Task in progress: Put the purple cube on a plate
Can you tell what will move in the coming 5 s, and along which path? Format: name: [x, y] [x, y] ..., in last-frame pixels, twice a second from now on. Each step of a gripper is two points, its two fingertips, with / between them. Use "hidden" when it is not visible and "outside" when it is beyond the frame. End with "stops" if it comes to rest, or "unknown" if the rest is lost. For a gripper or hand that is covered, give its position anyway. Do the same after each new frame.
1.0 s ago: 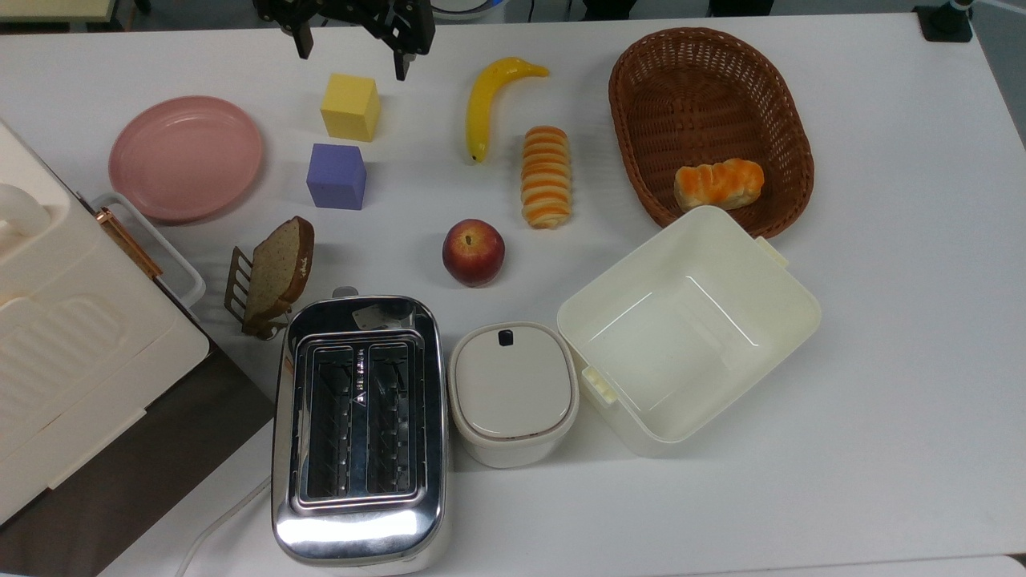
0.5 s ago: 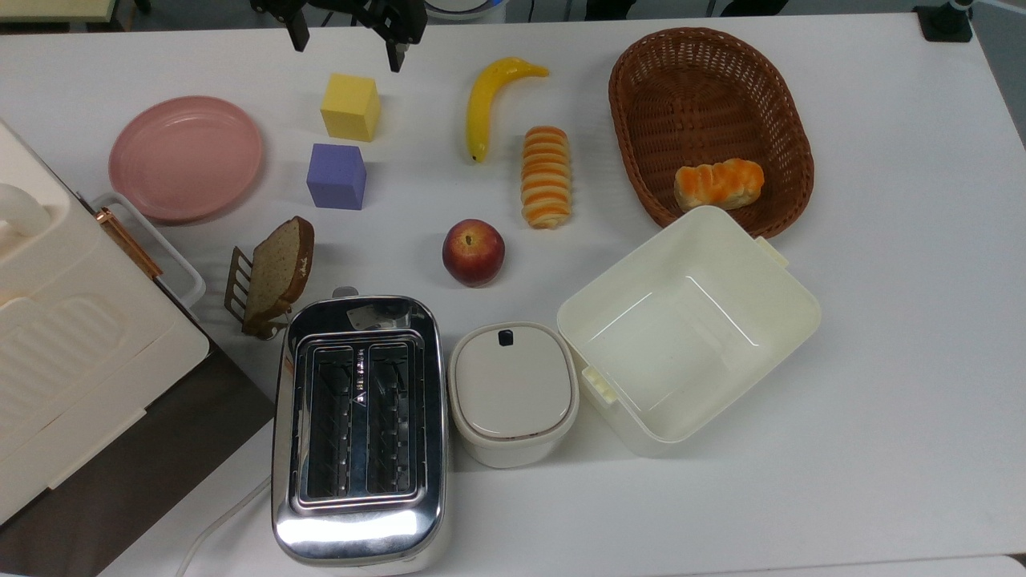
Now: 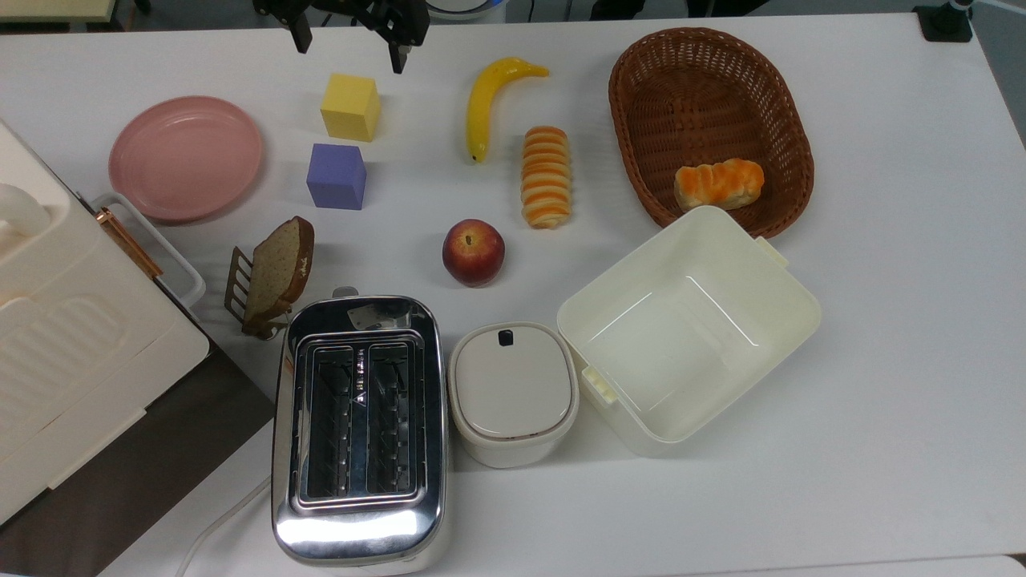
gripper: [308, 45]/[395, 64] [311, 38]/[397, 57] [315, 23]/[396, 38] [287, 70]/[358, 87] [293, 99]/[360, 116] [301, 113]/[367, 129] [294, 115]/[361, 131] [302, 125]/[367, 141] [298, 163]/[361, 179] [303, 177]/[354, 190] [301, 178]/[340, 188]

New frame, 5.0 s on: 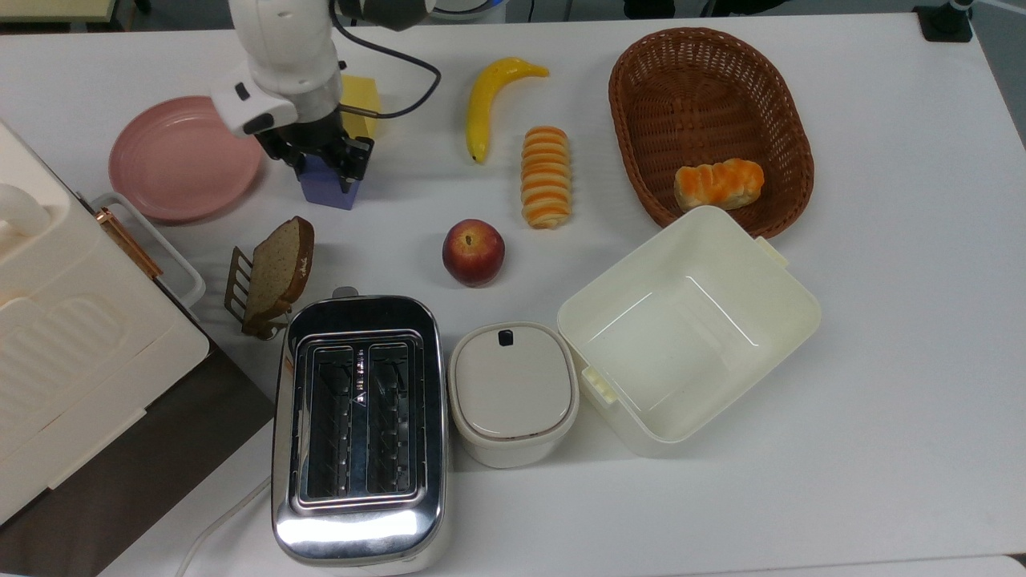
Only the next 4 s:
purple cube: [330, 176] [266, 139] [204, 116] [177, 134] [172, 147] [162, 167] stops
gripper: [304, 178]/[342, 188] [239, 134]/[279, 148] [170, 104]/[204, 123] [146, 123]/[179, 143] [144, 130]/[177, 151] [136, 123]/[191, 157] [170, 131]/[232, 161] [248, 64]/[327, 91] [320, 69]/[402, 93]

